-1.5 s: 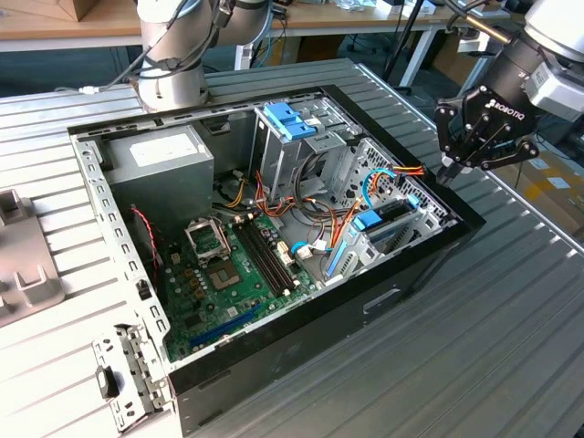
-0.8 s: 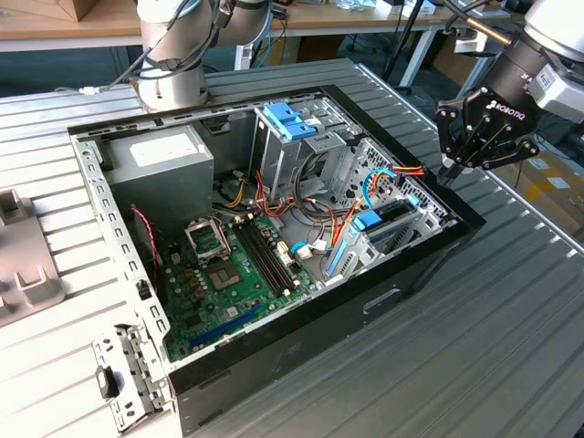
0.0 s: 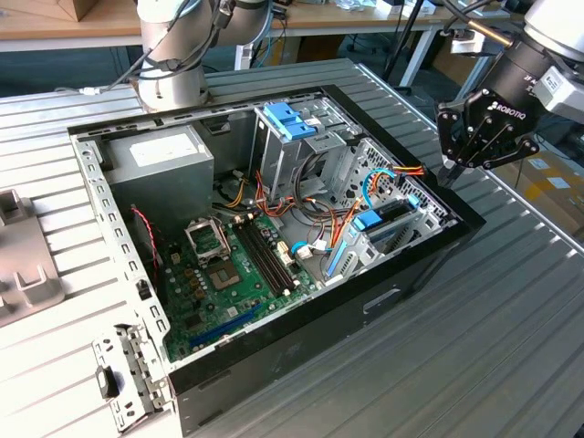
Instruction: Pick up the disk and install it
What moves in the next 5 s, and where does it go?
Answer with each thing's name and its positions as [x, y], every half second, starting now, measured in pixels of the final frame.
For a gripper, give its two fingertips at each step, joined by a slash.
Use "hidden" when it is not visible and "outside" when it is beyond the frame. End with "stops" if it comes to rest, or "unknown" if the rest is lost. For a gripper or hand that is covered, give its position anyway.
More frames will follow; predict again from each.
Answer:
gripper: [445, 179]/[445, 179] [445, 178]/[445, 179] [445, 177]/[446, 177] [447, 175]/[447, 175] [446, 173]/[446, 173] [445, 172]/[446, 172] [441, 171]/[450, 173] [436, 169]/[454, 174] [435, 168]/[453, 174] [430, 166]/[448, 172] [429, 167]/[447, 172]

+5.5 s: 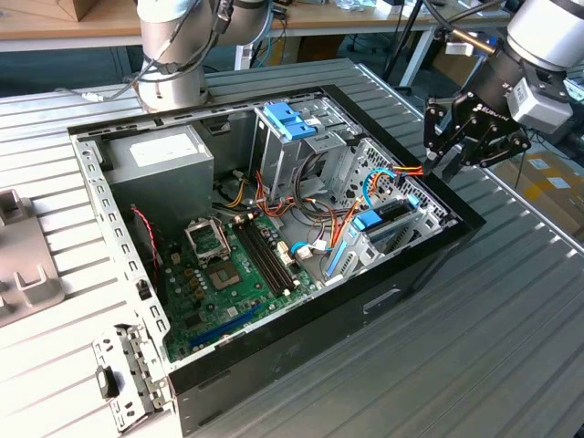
gripper: [429, 168]/[446, 174] [426, 168]/[444, 174] [423, 164]/[440, 170] [423, 163]/[440, 169] [421, 164]/[438, 170] [420, 166]/[437, 172] [419, 167]/[436, 173] [420, 167]/[436, 173] [424, 169]/[431, 172] stops

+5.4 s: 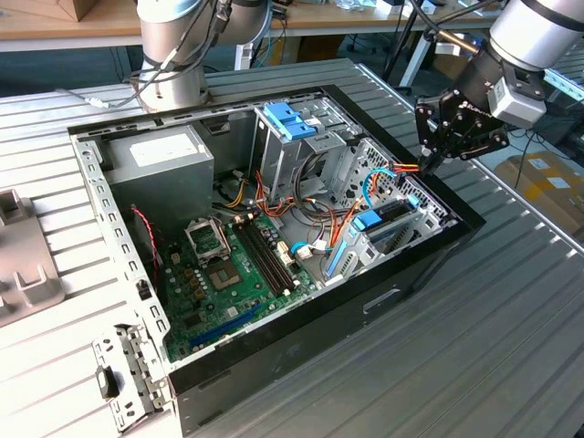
multicolored SATA power cable: [387, 177] [383, 174] [381, 175] [380, 178] [378, 182] [378, 183] [378, 185] stops
gripper: [424, 164]/[429, 166] [420, 161]/[424, 163] [417, 162]/[422, 164] [416, 167]/[421, 169] [413, 171]/[418, 173] [414, 174]/[419, 176] [414, 177]/[419, 179] [415, 179]/[420, 181] stops

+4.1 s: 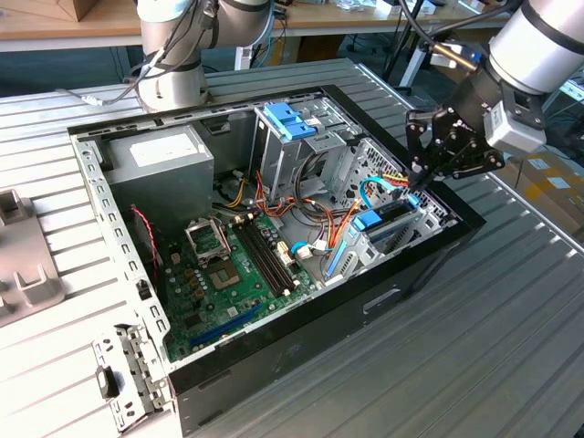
multicolored SATA power cable: [379, 187] [379, 188] [379, 189] [379, 192] [378, 195] [378, 195] [377, 196] [374, 197] stops
gripper: [415, 180]/[420, 182] [415, 181]/[420, 183] [415, 183]/[420, 185] [416, 185]/[420, 187] [415, 186]/[420, 188] [415, 187]/[420, 189] [414, 188]/[419, 190] [409, 190]/[414, 192] stops

